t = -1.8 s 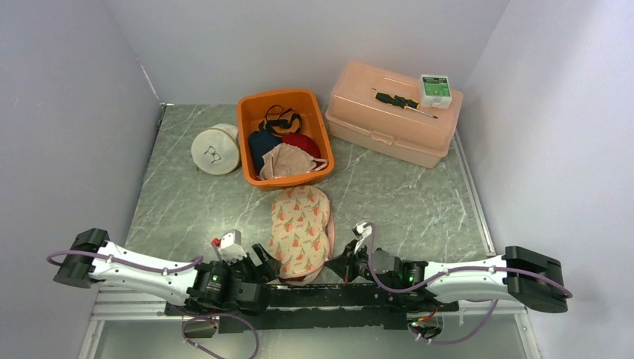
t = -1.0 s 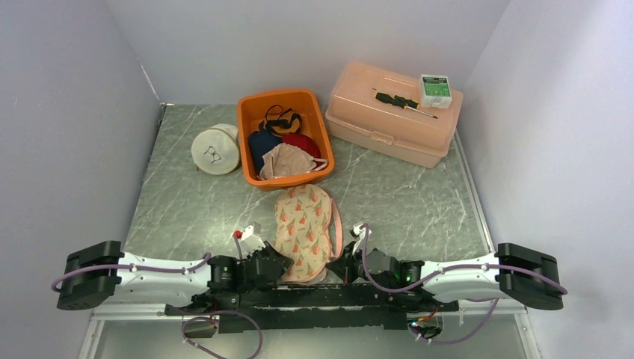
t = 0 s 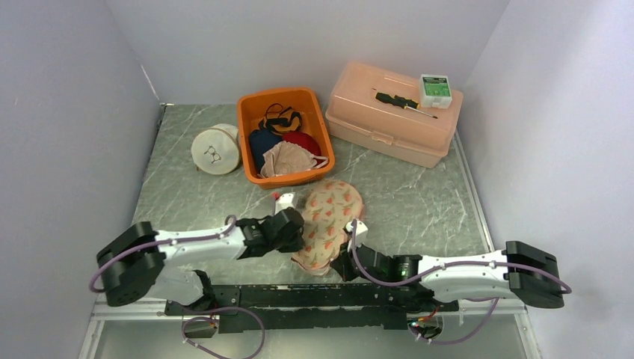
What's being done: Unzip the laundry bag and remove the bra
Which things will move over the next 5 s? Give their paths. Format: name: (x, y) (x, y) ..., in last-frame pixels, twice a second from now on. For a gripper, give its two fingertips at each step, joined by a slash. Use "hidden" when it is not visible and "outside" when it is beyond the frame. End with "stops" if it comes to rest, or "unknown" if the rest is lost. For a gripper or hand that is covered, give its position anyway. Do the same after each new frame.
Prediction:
floral mesh laundry bag: (329, 225) (350, 222) (349, 219) (348, 215) (348, 216) (349, 217) (350, 218) (341, 221) (330, 224) (321, 223) (321, 222)
robot's left gripper: (303, 244)/(303, 244) (319, 226)/(320, 226) (290, 233)/(313, 226) (306, 259)/(324, 245) (321, 252)/(329, 233) (313, 246)/(317, 239) (316, 240)/(316, 240) (306, 239)/(306, 239) (293, 242)/(293, 242) (279, 232)/(279, 232) (280, 232)/(299, 224)
robot's right gripper: (331, 263)/(331, 263) (335, 263)/(335, 263) (330, 252)/(330, 252) (323, 251)/(323, 251) (325, 254)/(325, 254) (326, 256)/(326, 256) (329, 256)/(329, 256) (338, 253)/(338, 253) (350, 245)/(350, 245) (344, 250)/(344, 250) (333, 254)/(333, 254)

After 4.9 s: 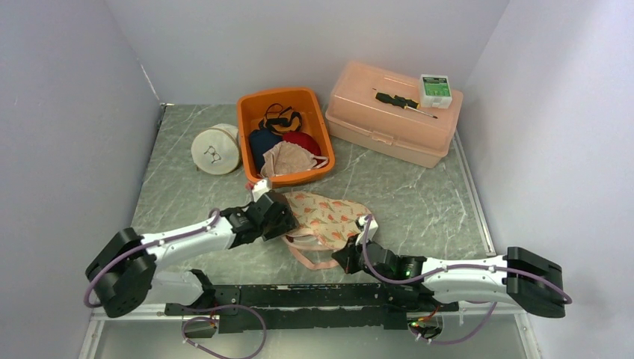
floral mesh laundry bag: (321, 222) (319, 224) (318, 225) (318, 224) (314, 224) (302, 225) (304, 227) (323, 220) (319, 223) (306, 226) (302, 227)
robot's left gripper: (280, 230)/(297, 223) (290, 262)/(316, 254) (310, 253)/(329, 240) (314, 250)/(322, 240) (311, 240)/(311, 240) (291, 239)/(291, 239) (299, 249)/(299, 249) (324, 236)/(324, 236) (303, 244)/(324, 241) (297, 273)/(322, 266) (299, 270)/(318, 257)
robot's right gripper: (333, 254)/(333, 254) (329, 255)/(330, 255) (322, 259)/(322, 259) (321, 259)/(322, 259) (326, 258)/(327, 258) (340, 254)/(340, 254) (347, 245)/(348, 245) (352, 249)/(353, 248) (345, 258)/(345, 258) (324, 267)/(325, 267) (318, 271)/(318, 271)

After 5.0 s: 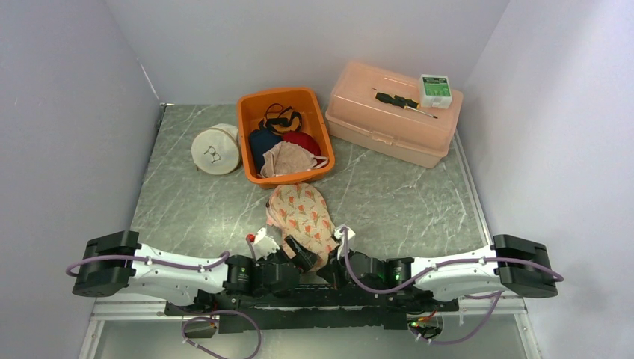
floral mesh laundry bag: (302, 227) (302, 228) (301, 228) (299, 229) (297, 229) (294, 229) (293, 232) (294, 237) (292, 242) stops
robot's left gripper: (299, 269)/(317, 255) (299, 265)/(312, 255) (301, 260)/(303, 258) (296, 258)/(296, 258) (291, 260)/(291, 260) (287, 260)/(287, 260) (275, 267)/(285, 260) (284, 279)/(308, 268) (283, 287)/(307, 276) (261, 276)/(288, 267) (248, 256)/(273, 246)
robot's right gripper: (317, 272)/(318, 271) (317, 277)/(317, 276) (319, 274)/(319, 274) (329, 270)/(329, 269) (336, 260)/(336, 260) (333, 252)/(333, 251) (329, 253)/(329, 253) (325, 268)/(325, 268) (327, 268)/(327, 268) (325, 274)/(339, 265) (319, 266)/(339, 251)

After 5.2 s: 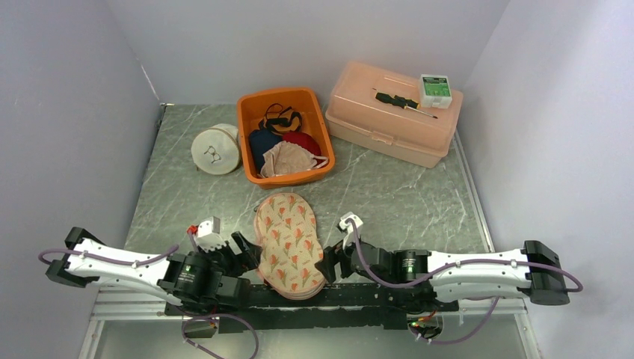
floral mesh laundry bag: (289, 245) (289, 245) (289, 245) (288, 245) (288, 245) (288, 245) (289, 245) (297, 243) (307, 239) (315, 239) (316, 240)
robot's left gripper: (236, 255)/(260, 247) (231, 243)/(257, 237) (242, 218)/(271, 210) (233, 166)/(260, 154) (218, 188)/(240, 172) (217, 198)/(240, 181) (228, 205)/(248, 189) (241, 217)/(259, 202) (245, 226)/(262, 212) (243, 228)/(260, 214) (252, 236)/(269, 225)
robot's right gripper: (315, 264)/(335, 249) (288, 261)/(300, 246) (288, 274)/(299, 256) (284, 272)/(294, 254) (265, 284)/(271, 270) (271, 280)/(271, 279) (292, 264)/(292, 263) (333, 240)/(333, 240) (364, 232)/(364, 232) (363, 222)/(384, 226) (315, 223)/(331, 218)

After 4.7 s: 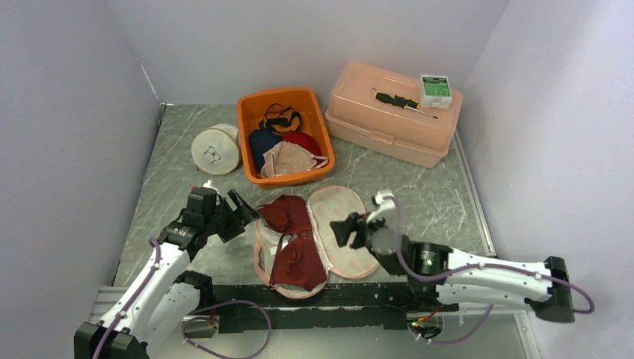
robot's left gripper: (244, 229)/(261, 216) (257, 246)/(274, 236) (262, 244)/(277, 235) (277, 232)/(287, 227) (266, 234)/(279, 228) (271, 234)/(276, 232) (275, 232)/(276, 231) stops
robot's right gripper: (331, 222)/(350, 218) (313, 233)/(327, 229) (328, 227)/(342, 227) (327, 225)/(343, 225) (315, 225)/(327, 226) (312, 226)/(324, 228) (306, 231)/(319, 233) (305, 223)/(319, 222) (303, 231)/(317, 232) (302, 235)/(313, 235) (296, 237)/(307, 237)

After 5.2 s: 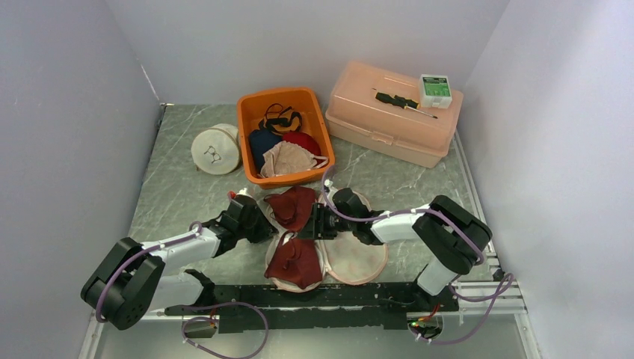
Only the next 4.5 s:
dark red bra: (294, 238) (291, 238) (306, 226) (312, 202) (299, 154) (295, 121) (303, 133) (287, 137) (285, 144) (288, 146)
robot's left gripper: (276, 232)/(277, 232) (276, 232)/(276, 232) (276, 233)/(276, 233) (273, 236)/(274, 235) (261, 244)/(274, 237) (249, 242)/(267, 234) (246, 246)/(264, 237) stops
robot's right gripper: (297, 237)/(305, 237) (301, 235)/(302, 235) (310, 225)/(311, 225) (315, 190)/(316, 189) (309, 124)/(310, 123) (280, 82)/(281, 81) (298, 125)/(298, 124) (270, 130)/(271, 129) (289, 142)/(294, 138) (285, 130)/(302, 129)

